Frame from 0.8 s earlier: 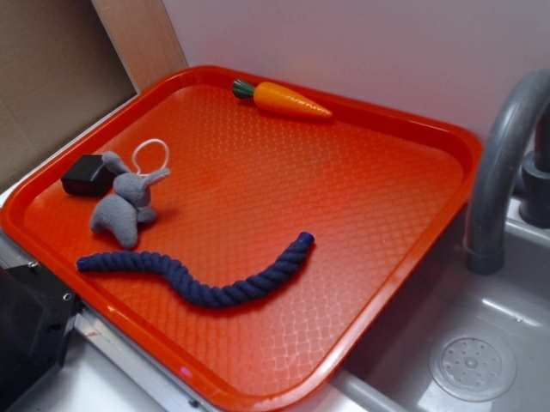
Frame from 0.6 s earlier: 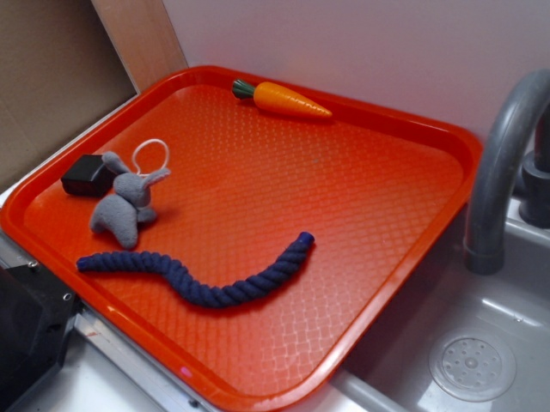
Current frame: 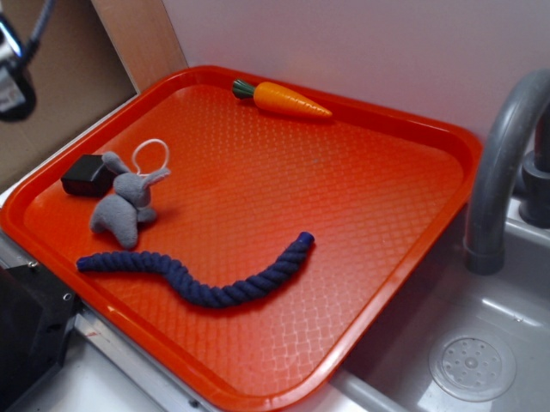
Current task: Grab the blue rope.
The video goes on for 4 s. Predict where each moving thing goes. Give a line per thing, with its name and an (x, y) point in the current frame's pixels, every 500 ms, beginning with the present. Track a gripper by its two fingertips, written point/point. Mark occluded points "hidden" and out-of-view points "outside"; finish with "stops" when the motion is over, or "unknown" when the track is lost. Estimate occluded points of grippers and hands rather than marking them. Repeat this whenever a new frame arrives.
blue rope: (201, 290) (201, 290) (201, 290) (201, 290) (201, 290) (208, 280) (211, 274) (166, 190) (107, 62)
robot's right gripper: (16, 53)/(29, 87) (134, 110)/(122, 166) (184, 183)/(166, 243) (209, 225)/(193, 286) (231, 258)/(212, 318) (232, 269)/(219, 312) (229, 274)/(221, 302) (187, 186)/(189, 208) (119, 37)/(132, 48)

